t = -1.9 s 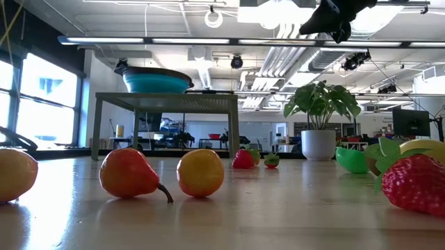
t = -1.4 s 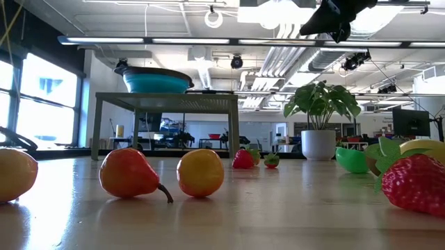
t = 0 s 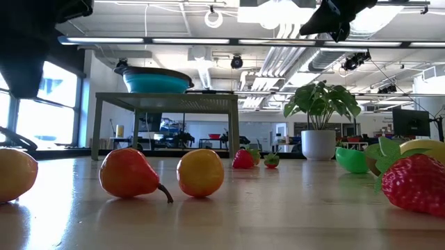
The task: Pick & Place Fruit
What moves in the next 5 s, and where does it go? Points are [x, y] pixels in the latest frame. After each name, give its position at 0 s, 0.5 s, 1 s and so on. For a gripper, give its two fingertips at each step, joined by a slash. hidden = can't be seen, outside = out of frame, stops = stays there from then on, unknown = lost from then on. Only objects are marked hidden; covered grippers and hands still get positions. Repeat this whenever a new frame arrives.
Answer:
yellow-orange pear: [7, 175] [6, 175] [3, 175] [0, 174] [0, 174] [3, 139] [29, 59] [71, 14] [98, 3] [127, 19] [138, 38]
robot's left gripper: outside/[23, 98] outside/[24, 164] outside/[58, 167] outside/[35, 190] outside/[19, 194] outside/[18, 182] [35, 77]/[63, 69] [60, 25]/[79, 18] [100, 11]/[111, 5] [125, 27]/[133, 25] [140, 46]/[148, 45]

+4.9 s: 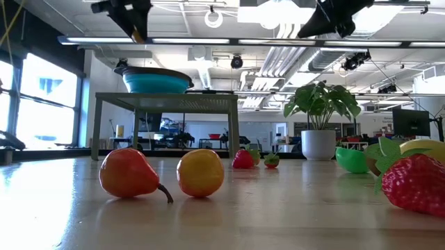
yellow-orange pear: [138, 35] [135, 53] hidden hidden hidden hidden hidden hidden hidden hidden hidden
robot's left gripper: [136, 42]/[144, 41] [130, 58]/[138, 58] [138, 77]/[145, 77] [137, 78]/[147, 79] [134, 66]/[143, 66] [138, 66]/[139, 66] [153, 47]/[153, 47] [167, 23]/[167, 23] [170, 6]/[170, 6] outside [183, 5]/[183, 5]

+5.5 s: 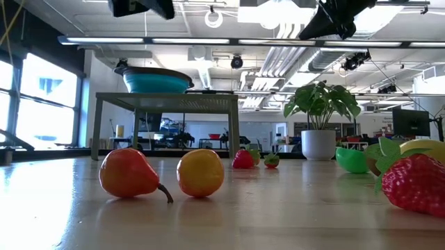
red pear: [129, 174] [129, 174] [129, 174] [129, 174] [129, 174] [129, 174] [129, 174] [131, 173] [126, 174] [116, 174] [103, 169]
robot's left gripper: [173, 16]/[173, 16] [145, 14]/[145, 14] [145, 29]/[144, 9] [160, 50]/[162, 5] [137, 118]/[130, 90] [132, 168]/[122, 159] [133, 189]/[124, 191] [129, 190]/[122, 192] [124, 192]/[120, 193] [109, 195]/[105, 194] [108, 187]/[105, 186]

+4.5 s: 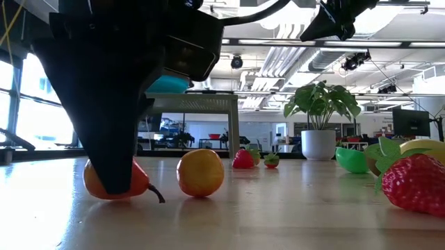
red pear: [116, 174] [103, 169] [153, 82] [191, 20] [199, 1] [190, 11] [181, 30] [171, 49] hidden hidden hidden
robot's left gripper: [109, 195]/[105, 194] [108, 187]/[105, 186] [138, 102]/[142, 87] [198, 35]/[204, 18] [202, 8]/outside [196, 9]/outside [182, 36]/[188, 31] [168, 50]/[174, 47] [167, 73]/[174, 71] [169, 80]/[176, 78] [169, 80]/[176, 78]
robot's right gripper: [302, 39]/[302, 39] [302, 39]/[302, 39] [302, 39]/[302, 39] [302, 39]/[302, 39] [302, 39]/[302, 39] [301, 38]/[301, 38] [298, 32]/[298, 32] [286, 46]/[286, 46] [276, 47]/[276, 47] stops

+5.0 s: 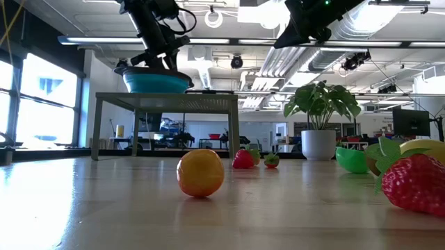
robot's left gripper: [169, 80]/[176, 78] [167, 80]/[178, 77] [169, 72]/[177, 69] [174, 66]/[174, 66] [173, 59]/[173, 59] [176, 30]/[176, 30] [182, 6]/[182, 6] outside outside stops
robot's right gripper: [276, 46]/[276, 46] [276, 46]/[276, 46] [276, 46]/[276, 46] [276, 46]/[276, 46] [276, 49]/[276, 49] [288, 63]/[288, 63] [298, 47]/[298, 47] [323, 62]/[323, 62] [341, 96]/[341, 96] [354, 116]/[341, 122] [357, 124]/[331, 126]

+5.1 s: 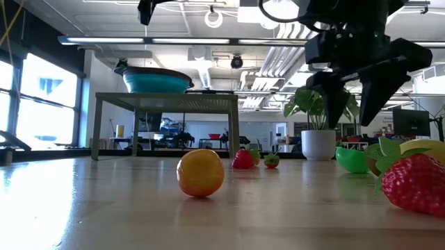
green pear: [354, 160] [354, 160] [354, 160] [354, 160] [353, 161] [337, 139] [299, 85] [261, 31] hidden hidden hidden
yellow banana: [427, 159] [427, 159] [427, 159] [426, 158] [426, 157] [426, 156] [426, 156] [426, 156] [422, 157] [414, 158] [405, 158]
brown fruit half: [382, 163] [382, 163] [382, 163] [382, 164] [381, 164] [380, 164] [380, 164] [380, 164] [381, 164] [377, 163] [372, 163]
robot's left gripper: outside outside outside outside outside outside outside outside [182, 19]/[182, 19] outside [207, 5]/[207, 4]
robot's right gripper: [359, 125]/[332, 126] [370, 144]/[338, 143] [370, 151]/[334, 150] [367, 175]/[333, 170] [367, 175]/[337, 171] [365, 168]/[339, 165] [312, 120]/[294, 121] [259, 39]/[248, 48] outside outside outside

